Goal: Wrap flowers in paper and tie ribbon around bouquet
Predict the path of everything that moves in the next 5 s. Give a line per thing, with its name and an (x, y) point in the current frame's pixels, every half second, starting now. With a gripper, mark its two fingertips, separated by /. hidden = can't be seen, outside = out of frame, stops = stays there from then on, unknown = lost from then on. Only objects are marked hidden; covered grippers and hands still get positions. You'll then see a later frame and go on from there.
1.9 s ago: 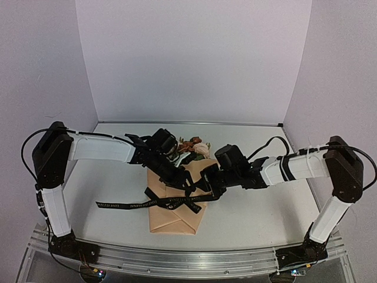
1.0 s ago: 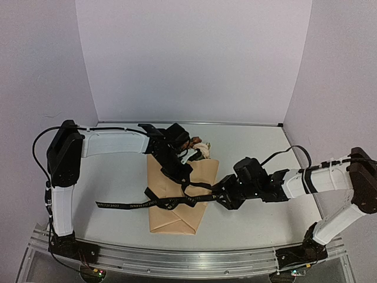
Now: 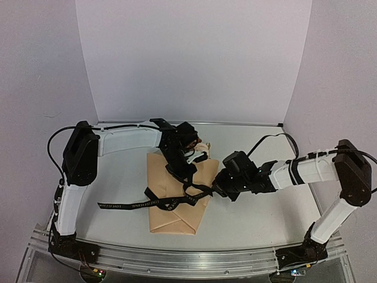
left gripper: (186, 183)/(190, 182) (191, 184)/(195, 183) (194, 188)/(197, 187) (195, 188)/(198, 187) (196, 185)/(199, 184) (197, 182)/(201, 180) (180, 184)/(183, 183) (154, 190)/(157, 188) (147, 195)/(150, 193) (151, 200)/(154, 198) (154, 206)/(158, 203)
right gripper: (212, 186)/(214, 190) (207, 181)/(212, 187) (207, 187)/(209, 190) (219, 189)/(221, 195) (223, 189)/(225, 195) (226, 190)/(228, 194) (229, 190)/(231, 193) (232, 189)/(233, 192) (232, 188)/(234, 191) (231, 186)/(233, 189) (230, 185)/(232, 188)

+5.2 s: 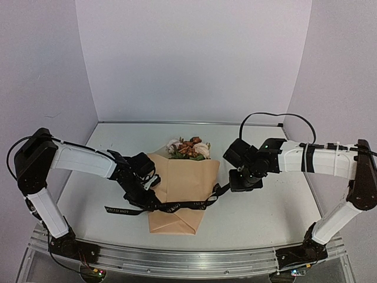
black printed ribbon: (176, 205) (177, 201) (176, 193) (176, 186) (177, 187) stops
left gripper: (156, 208)/(160, 206) (145, 200)/(149, 197) (129, 192)/(132, 190) (113, 185)/(116, 182) (111, 189)/(113, 186) (107, 187)/(110, 184) (92, 174)/(109, 170) (89, 174)/(108, 162) (102, 186)/(114, 169) (115, 192)/(120, 175) (125, 195)/(130, 180)
right gripper: (230, 185)/(232, 187) (232, 185)/(234, 187) (249, 187)/(251, 189) (265, 189)/(268, 191) (269, 189)/(271, 192) (267, 188)/(270, 191) (266, 183)/(281, 186) (259, 180)/(279, 187) (232, 186)/(242, 198) (220, 190)/(225, 201) (220, 191)/(223, 198)

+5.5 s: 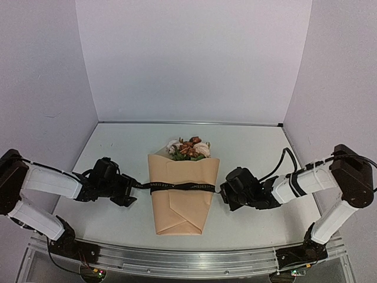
paper-wrapped flower bouquet: (183, 185) (183, 185) (183, 185) (182, 185) (185, 186) (183, 185) (178, 183) (177, 184) (171, 185) stops
black printed ribbon: (180, 187) (180, 187) (180, 188) (180, 189) (181, 192) (180, 191) (178, 189) (179, 191) (188, 194) stops
left gripper: (136, 199)/(140, 185) (142, 195)/(144, 186) (147, 191)/(148, 188) (138, 190)/(139, 188) (115, 189)/(115, 188) (103, 182)/(103, 181) (97, 175)/(97, 174) (94, 181)/(95, 179) (88, 183)/(94, 171) (103, 180)/(111, 166) (124, 185)/(128, 179)
right gripper: (220, 191)/(221, 194) (220, 192)/(221, 195) (219, 193)/(220, 196) (226, 193)/(227, 196) (253, 194)/(254, 197) (265, 197)/(266, 199) (271, 199)/(272, 201) (272, 195)/(274, 199) (267, 191)/(274, 202) (203, 180)/(215, 188) (148, 187)/(161, 191)

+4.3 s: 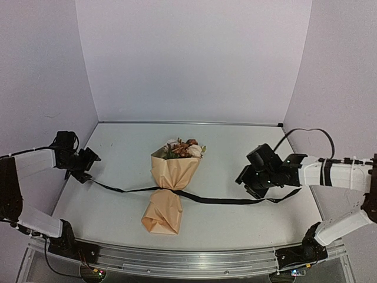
paper-wrapped flower bouquet: (171, 185) (171, 185) (174, 185) (176, 185) (177, 185) (178, 185) stops
left gripper: (91, 178)/(100, 159) (121, 183)/(126, 175) (127, 188)/(129, 184) (126, 188)/(128, 185) (123, 190)/(125, 187) (127, 194)/(129, 188) (136, 198)/(139, 187) (145, 201)/(148, 186) (149, 198)/(152, 186) (152, 191)/(154, 185) (152, 188)/(153, 186)
right gripper: (237, 182)/(248, 192) (153, 177)/(165, 183) (149, 205)/(164, 208) (148, 195)/(164, 199) (154, 198)/(169, 201) (171, 203)/(185, 206) (192, 199)/(203, 205) (213, 196)/(222, 205) (211, 194)/(220, 205) (203, 192)/(213, 205) (200, 191)/(209, 203)

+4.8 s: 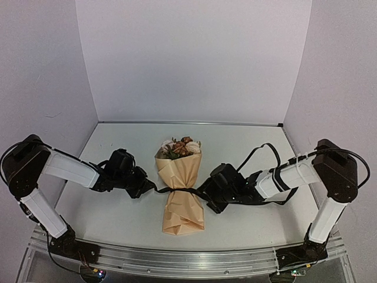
paper-wrapped flower bouquet: (181, 185) (179, 185) (178, 186) (176, 186) (174, 186) (172, 185) stops
left gripper: (154, 187)/(155, 185) (150, 188)/(150, 186) (145, 189)/(146, 187) (141, 190)/(142, 188) (138, 188)/(138, 186) (152, 183)/(155, 180) (167, 186)/(170, 183) (177, 191)/(180, 188) (180, 187)/(183, 184) (188, 188)/(192, 185) (187, 193)/(191, 190)
right gripper: (198, 190)/(208, 205) (202, 191)/(209, 201) (207, 191)/(211, 198) (211, 192)/(213, 194) (211, 190)/(212, 193) (203, 185)/(213, 192) (191, 180)/(206, 188) (182, 178)/(197, 185) (185, 179)/(200, 185) (197, 181)/(211, 187) (196, 178)/(210, 185)

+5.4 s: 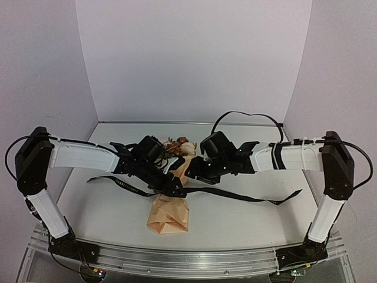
left gripper: (183, 197)/(186, 194) (174, 189)/(178, 186) (165, 182)/(169, 179) (160, 178)/(164, 175) (163, 180)/(167, 177) (166, 183)/(170, 180) (171, 188)/(174, 184) stops
right gripper: (186, 175)/(200, 180) (183, 179)/(193, 184) (180, 184)/(187, 187) (178, 185)/(183, 187) (180, 179)/(183, 182) (182, 172)/(184, 177) (183, 172)/(184, 177) (182, 172)/(184, 177) (182, 172)/(184, 177) (182, 172)/(184, 177) (184, 174)/(186, 179)

